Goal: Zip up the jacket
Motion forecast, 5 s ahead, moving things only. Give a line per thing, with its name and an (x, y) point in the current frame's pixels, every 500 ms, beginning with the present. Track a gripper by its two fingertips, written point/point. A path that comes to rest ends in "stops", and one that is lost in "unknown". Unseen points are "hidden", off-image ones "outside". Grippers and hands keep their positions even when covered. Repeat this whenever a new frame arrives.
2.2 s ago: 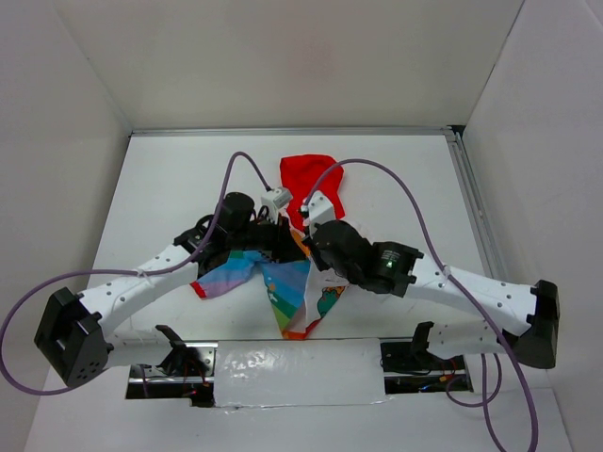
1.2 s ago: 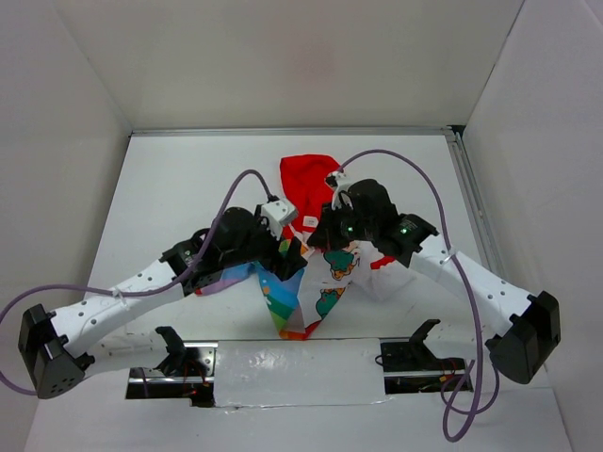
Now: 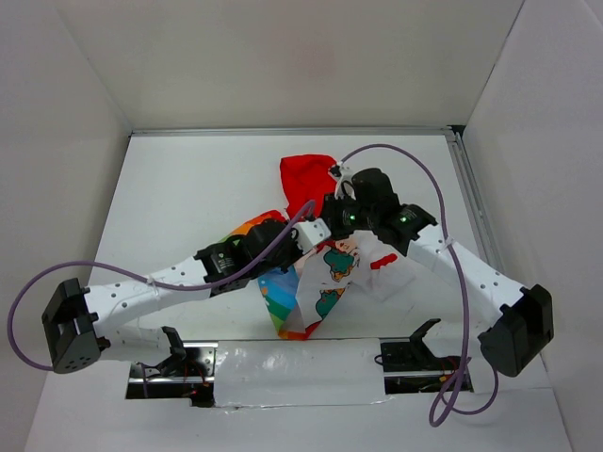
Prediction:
rainbow jacket with red hood: (305, 249) (305, 249) (305, 249) (296, 265) (286, 282) (283, 284) (283, 283) (312, 227) (325, 204) (322, 209) (322, 209)
robot's left gripper: (302, 243)/(302, 243) (297, 239)/(297, 239) (285, 247)/(285, 247) (287, 221)/(287, 221) (298, 253)/(298, 253) (299, 240)/(299, 240) (296, 241)/(296, 241) (299, 227)/(299, 227) (303, 243)/(303, 243) (308, 247)/(308, 247) (306, 242)/(306, 242)
robot's right gripper: (308, 233)/(308, 233) (304, 228)/(304, 228) (293, 237)/(293, 237) (309, 240)/(309, 240) (316, 213)/(328, 210) (313, 242)/(328, 244) (318, 232)/(325, 233) (352, 157)/(352, 157) (340, 187)/(360, 194) (316, 229)/(331, 232) (304, 226)/(316, 230)

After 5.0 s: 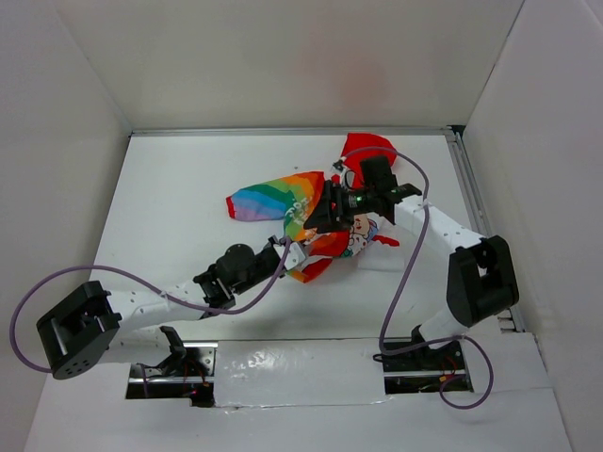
rainbow jacket with red hood: (322, 209) (322, 209) (322, 209) (322, 209) (322, 210) (319, 219) (314, 230) stops
robot's left gripper: (306, 242)/(306, 242) (306, 236)/(306, 236) (306, 235)/(306, 235) (305, 237)/(305, 237) (301, 236)/(301, 236) (299, 232)/(299, 232) (300, 239)/(300, 239) (307, 236)/(307, 236) (303, 247)/(303, 247) (304, 246)/(304, 246) (299, 249)/(299, 249)
robot's right gripper: (304, 226)/(316, 230) (305, 231)/(310, 235) (304, 233)/(308, 236) (307, 231)/(307, 231) (307, 227)/(307, 227) (329, 221)/(329, 221) (315, 229)/(327, 228) (312, 244)/(326, 234) (310, 246)/(325, 235) (309, 255)/(317, 247) (305, 247)/(305, 247)

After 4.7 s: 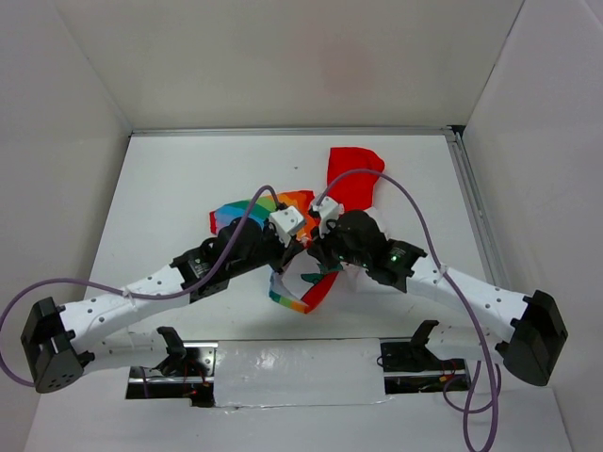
robot's right gripper: (309, 250)/(309, 250) (300, 248)/(300, 248) (302, 249)/(307, 245) (318, 228)/(340, 220) (307, 241)/(320, 241) (305, 250)/(310, 252) (301, 246)/(307, 250) (302, 239)/(307, 241) (305, 239)/(305, 239) (313, 234)/(313, 234) (303, 238)/(308, 241)

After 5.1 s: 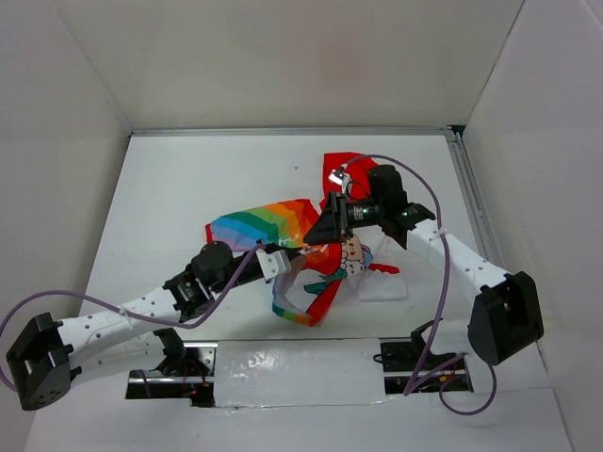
robot's left gripper: (303, 250)/(303, 250) (304, 249)/(304, 249) (304, 250)/(304, 250) (298, 258)/(298, 258) (299, 285)/(299, 285) (316, 246)/(316, 246) (321, 210)/(321, 210) (307, 213)/(307, 213) (300, 194)/(300, 194) (288, 195)/(288, 195) (283, 219)/(283, 219)
robot's right gripper: (303, 239)/(308, 242) (302, 239)/(305, 242) (303, 241)/(303, 241) (319, 241)/(319, 241) (321, 257)/(321, 257) (320, 260)/(325, 260) (320, 236)/(327, 235) (338, 219)/(342, 217) (337, 206)/(343, 208) (304, 259)/(310, 258) (302, 218)/(307, 217)

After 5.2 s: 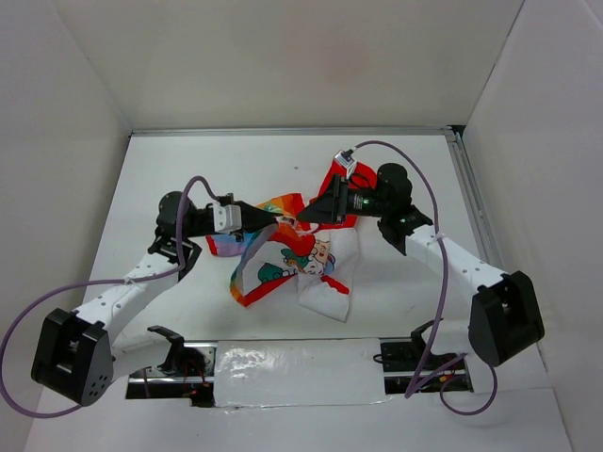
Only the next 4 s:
rainbow jacket with red hood: (300, 244) (298, 244) (298, 243) (298, 243) (299, 243) (301, 242) (295, 242) (293, 229) (291, 228)
robot's left gripper: (283, 217)/(283, 217) (288, 215)/(288, 215) (290, 212)/(290, 212) (288, 213)/(288, 213) (287, 216)/(287, 216) (286, 217)/(286, 217) (271, 226)/(271, 226) (266, 237)/(270, 251) (256, 239)/(269, 267)
robot's right gripper: (296, 216)/(299, 218) (288, 217)/(289, 221) (287, 219)/(287, 221) (290, 218)/(291, 219) (294, 218)/(294, 218) (301, 218)/(301, 218) (329, 194)/(329, 194) (324, 146)/(351, 146) (378, 138)/(406, 149)

